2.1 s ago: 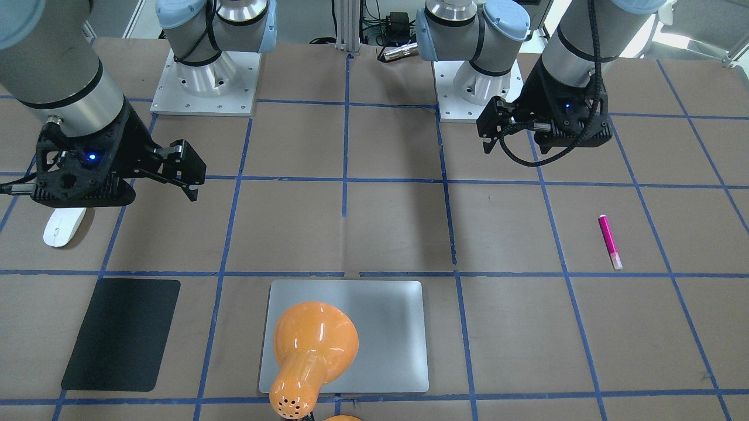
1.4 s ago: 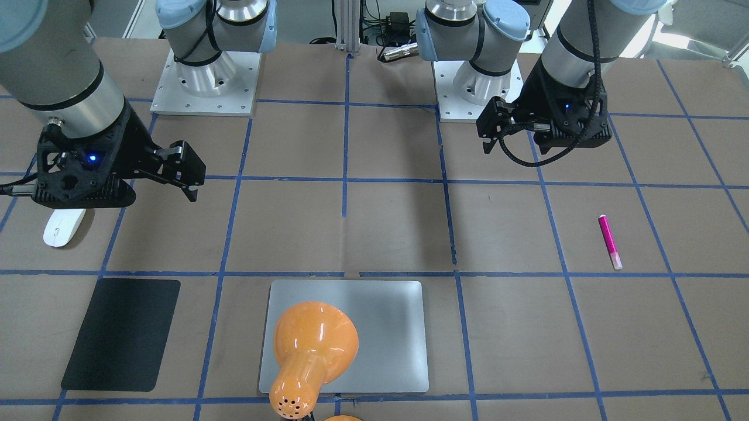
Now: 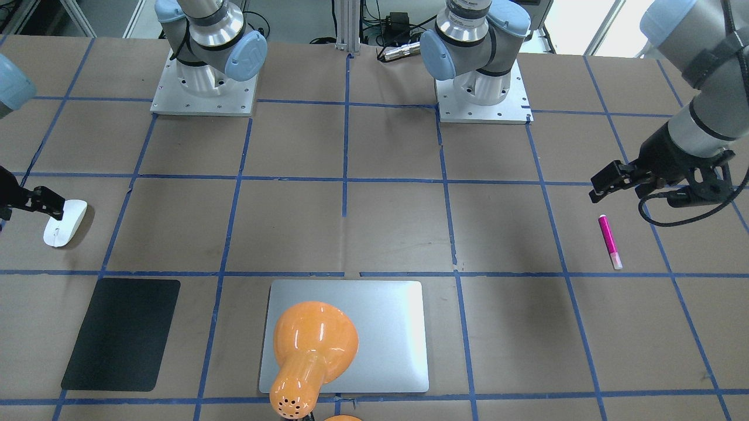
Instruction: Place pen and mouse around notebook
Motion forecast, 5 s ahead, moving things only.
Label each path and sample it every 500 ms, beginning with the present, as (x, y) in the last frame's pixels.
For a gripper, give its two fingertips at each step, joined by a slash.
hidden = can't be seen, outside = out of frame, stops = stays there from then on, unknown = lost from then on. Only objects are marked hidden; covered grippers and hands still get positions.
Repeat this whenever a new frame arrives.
white computer mouse: (66, 223) (66, 223) (63, 224) (54, 226) (44, 228) (79, 285) (108, 327) (122, 333) stops
pink pen: (610, 242) (610, 242) (610, 242) (610, 242) (610, 242) (610, 242) (610, 242) (611, 242) (618, 242) (625, 242) (580, 245)
robot's left gripper: (633, 194)/(591, 198) (657, 207)/(617, 214) (646, 227)/(606, 231) (638, 239)/(600, 241) (633, 245)/(596, 245) (629, 247)/(593, 247) (619, 249)/(597, 249) (617, 250)/(599, 250) (616, 247)/(611, 247) (633, 248)/(627, 250) (593, 253)/(588, 256)
robot's right gripper: (59, 218)/(11, 217) (76, 230)/(30, 229) (83, 230)/(40, 230) (85, 227)/(49, 227) (63, 233)/(33, 234) (69, 297)/(35, 297) (130, 330)/(98, 329) (139, 339)/(100, 338) (137, 334)/(86, 334) (185, 256)/(127, 260) (187, 179)/(126, 180)

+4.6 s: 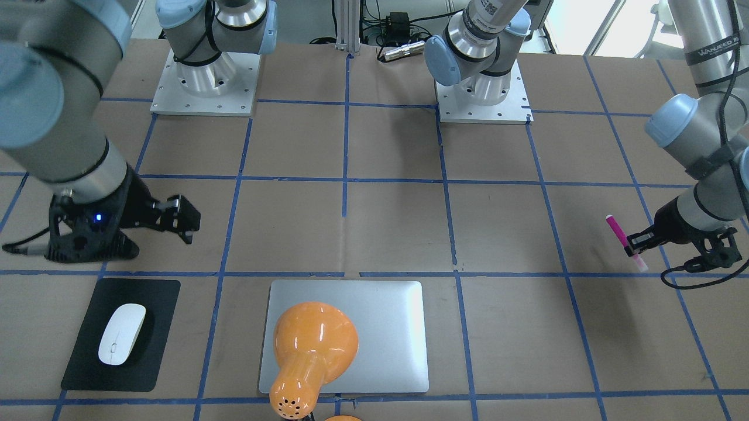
pink pen: (626, 242) (573, 245) (519, 245) (464, 245) (409, 245) (361, 246) (354, 246) stops
robot's left gripper: (631, 250)/(626, 252) (583, 253)/(578, 256) (503, 250)/(498, 255) (449, 243)/(446, 249) (406, 244)/(404, 250) (371, 245)/(369, 251) (359, 246)/(357, 252) (359, 244)/(357, 250) (360, 239)/(359, 245) (363, 231)/(357, 255) (403, 239)/(379, 270)
robot's right gripper: (188, 239)/(129, 243) (187, 178)/(125, 178) (179, 178)/(118, 177) (180, 182)/(119, 180) (187, 180)/(126, 179) (195, 178)/(134, 181) stops

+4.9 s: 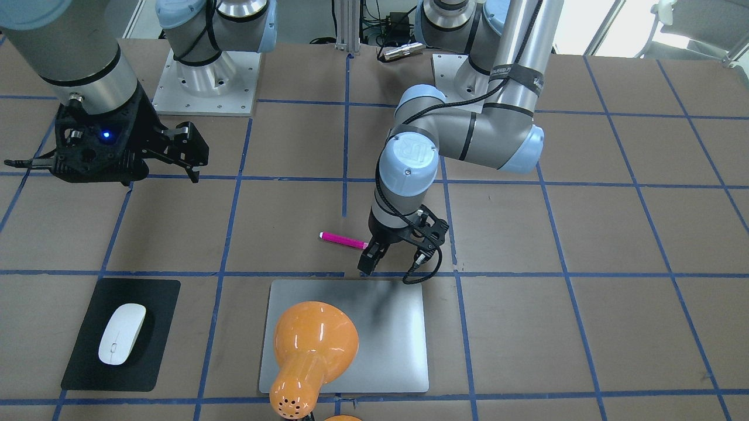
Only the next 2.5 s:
robot's left gripper: (390, 235)/(369, 268) (449, 241)/(416, 267) (521, 224)/(476, 240) (536, 196)/(487, 205) (537, 184)/(486, 185) (545, 175)/(495, 177)

